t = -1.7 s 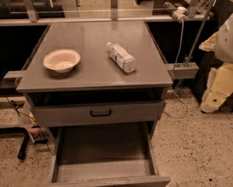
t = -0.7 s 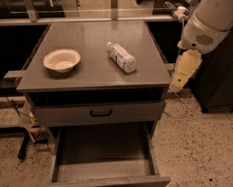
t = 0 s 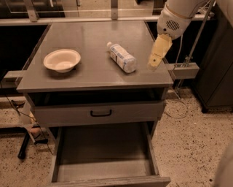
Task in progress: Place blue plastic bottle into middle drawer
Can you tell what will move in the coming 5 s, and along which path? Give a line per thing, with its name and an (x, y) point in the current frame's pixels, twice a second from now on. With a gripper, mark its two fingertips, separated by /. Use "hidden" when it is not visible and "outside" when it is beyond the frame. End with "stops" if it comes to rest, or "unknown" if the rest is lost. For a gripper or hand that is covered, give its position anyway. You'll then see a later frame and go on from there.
clear plastic bottle with blue label: (122, 58) (122, 58) (122, 58) (123, 58) (122, 58) (121, 58) (119, 59) (119, 59) (127, 60) (138, 68) (142, 81)
robot gripper with yellow fingers: (151, 69)/(159, 38) (137, 65)/(146, 39) (128, 64)/(139, 40) (121, 65)/(134, 43) (110, 69)/(127, 49) (113, 69)/(127, 52) (115, 69)/(125, 55) (117, 67)/(125, 56) (126, 69)/(134, 57) (137, 77)/(145, 65) (142, 92)/(150, 78)

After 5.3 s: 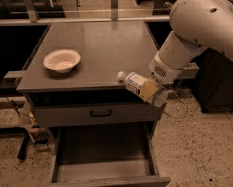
clear plastic bottle with blue label: (143, 89) (149, 93) (152, 108) (142, 126) (135, 133) (125, 148) (115, 153) (108, 153) (102, 158) (102, 159) (103, 159)
robot gripper with yellow fingers: (144, 100)/(152, 86) (148, 106)/(157, 90) (150, 122)/(160, 106) (141, 140)/(150, 124) (134, 146)/(144, 131) (123, 161)/(134, 147) (111, 167)/(124, 154) (103, 165)/(116, 154) (97, 168)/(110, 159) stops

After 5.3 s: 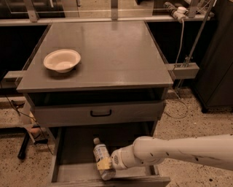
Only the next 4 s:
clear plastic bottle with blue label: (104, 160) (104, 157) (104, 153) (104, 152) (104, 152) (103, 153) (103, 153) (102, 155) (100, 158)
robot gripper with yellow fingers: (98, 167)/(111, 160) (99, 163)/(111, 157) (99, 159)/(110, 153) (98, 157)/(110, 151) (98, 157)/(109, 151) (98, 157)/(109, 151) (98, 157)/(109, 152) (93, 156)/(104, 150) (89, 156)/(99, 148)

